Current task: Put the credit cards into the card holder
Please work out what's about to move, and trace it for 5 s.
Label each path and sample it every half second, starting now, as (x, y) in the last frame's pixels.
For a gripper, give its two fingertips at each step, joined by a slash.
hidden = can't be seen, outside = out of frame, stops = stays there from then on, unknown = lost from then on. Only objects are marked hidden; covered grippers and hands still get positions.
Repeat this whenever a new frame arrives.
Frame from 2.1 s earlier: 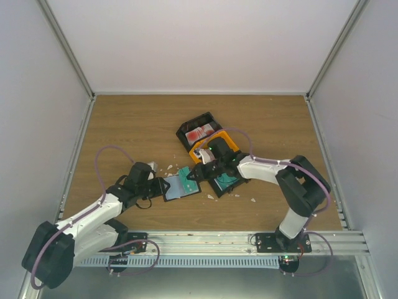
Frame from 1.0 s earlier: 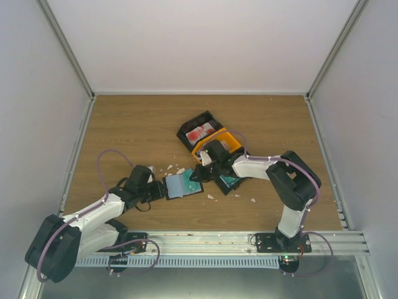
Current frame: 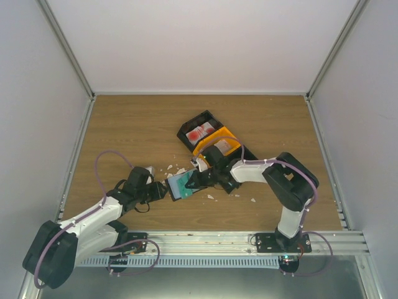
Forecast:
teal credit card: (185, 186) (190, 181) (194, 179) (193, 182) (190, 183) (186, 185) (183, 186) stops
robot's left gripper: (160, 191)/(167, 189) (160, 192)/(167, 190) (161, 192)/(168, 190) (164, 190)/(170, 188) (164, 190)/(169, 188) (165, 190)/(168, 189) (165, 190)/(168, 190) (166, 191)/(169, 190) stops
robot's right gripper: (186, 187)/(186, 187) (185, 180)/(185, 180) (192, 179)/(192, 179) (191, 184)/(191, 184) (188, 184)/(188, 184) (183, 184)/(184, 184) (178, 186)/(182, 187) (174, 185)/(181, 186) (175, 184)/(186, 183) (178, 185)/(189, 184) (176, 189)/(185, 187)

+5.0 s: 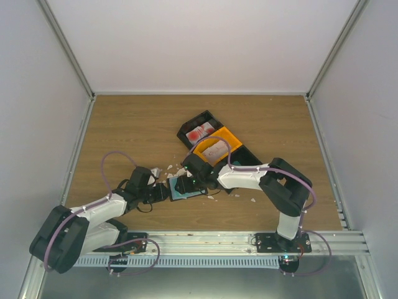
teal credit card: (182, 187) (181, 187) (179, 188) (179, 188) (179, 188) (179, 188) (179, 187) (179, 186) (184, 185) (191, 185) (194, 184)
robot's left gripper: (169, 193)/(171, 192) (166, 187)/(170, 186) (169, 186)/(175, 184) (171, 190)/(176, 188) (172, 191)/(177, 189) (172, 191)/(177, 189) (175, 191)/(179, 189) (178, 193)/(182, 191) (180, 193)/(184, 191) (187, 189)/(193, 186) (188, 182)/(195, 180)
robot's right gripper: (176, 189)/(185, 187) (183, 183)/(189, 182) (185, 190)/(188, 189) (186, 189)/(186, 189) (186, 189)/(186, 189) (186, 189)/(186, 189) (186, 189)/(186, 189) (186, 189)/(186, 189) (190, 181)/(190, 180) (203, 166)/(206, 165) (207, 161)/(213, 160)

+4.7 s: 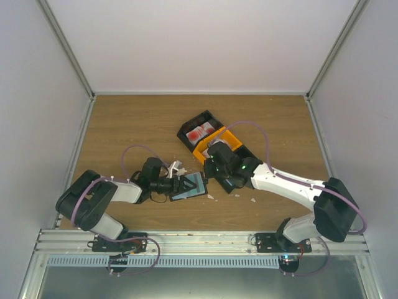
robot's left gripper: (190, 189)/(196, 186) (179, 173)/(190, 173) (174, 170)/(188, 170) (183, 171)/(193, 168) (191, 162)/(198, 159) (197, 164)/(202, 161) stops
robot's right gripper: (205, 164)/(208, 164) (208, 148)/(218, 145) (205, 146)/(214, 140) (210, 152)/(216, 148) (210, 151)/(216, 148) (209, 153)/(212, 152) (208, 154)/(210, 152) (204, 158)/(208, 155) (204, 157)/(209, 154) (207, 149)/(214, 145) (210, 155)/(216, 152)

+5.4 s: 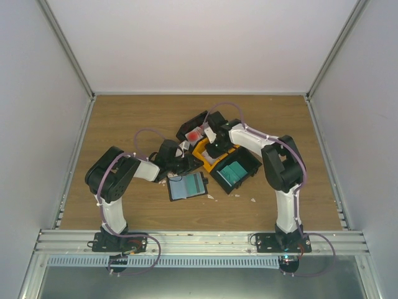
robot's right gripper: (210, 156)/(213, 154) (205, 153)/(208, 152) (208, 155)/(212, 153) (208, 153)/(213, 151) (209, 153)/(212, 151) (202, 156)/(204, 154) (202, 158)/(206, 156) (202, 157)/(209, 152) (200, 162)/(207, 157) stops

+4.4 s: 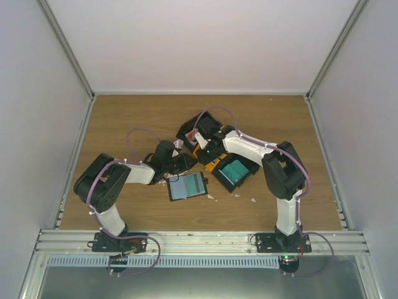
white patterned credit card: (214, 153) (214, 153) (214, 153) (214, 153) (214, 153) (212, 152) (211, 151) (200, 166) (194, 177) (189, 184) (187, 184)
robot's left gripper: (194, 163)/(197, 161) (194, 163)/(197, 161) (194, 163)/(197, 161) (194, 163)/(197, 161) (194, 163)/(197, 161) (194, 163)/(197, 161) (189, 158)/(196, 156) (174, 176)/(181, 174) (170, 188)/(175, 187) (170, 191)/(173, 190) (171, 191)/(172, 190)
robot's right gripper: (199, 161)/(206, 158) (200, 161)/(206, 157) (201, 160)/(206, 157) (203, 159)/(206, 157) (204, 157)/(205, 156) (207, 152)/(207, 152) (214, 144)/(214, 144) (197, 168)/(197, 168) (190, 179)/(190, 179) (190, 182)/(190, 182) (190, 182)/(190, 182)

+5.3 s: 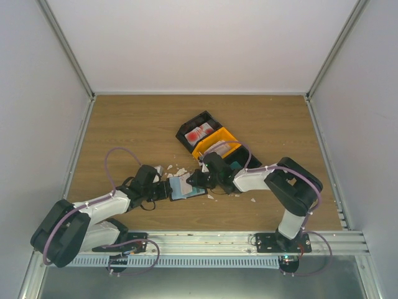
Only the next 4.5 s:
white patterned credit card: (186, 184) (182, 185) (181, 185) (180, 186) (182, 184) (184, 181) (186, 179) (186, 178) (180, 186) (178, 188)
robot's left gripper: (171, 191)/(172, 190) (171, 191)/(172, 190) (171, 191)/(173, 190) (169, 191)/(173, 191) (168, 189)/(174, 188) (171, 184)/(179, 182) (179, 182)/(183, 181) (182, 181)/(183, 180) (174, 189)/(174, 189) (175, 189)/(175, 189)
robot's right gripper: (187, 182)/(187, 182) (184, 183)/(184, 183) (181, 184)/(182, 184) (180, 185)/(180, 185) (183, 181)/(183, 181) (187, 175)/(187, 175) (188, 177)/(188, 177) (190, 176)/(193, 176) (197, 178)/(205, 177) (199, 186)/(207, 185)

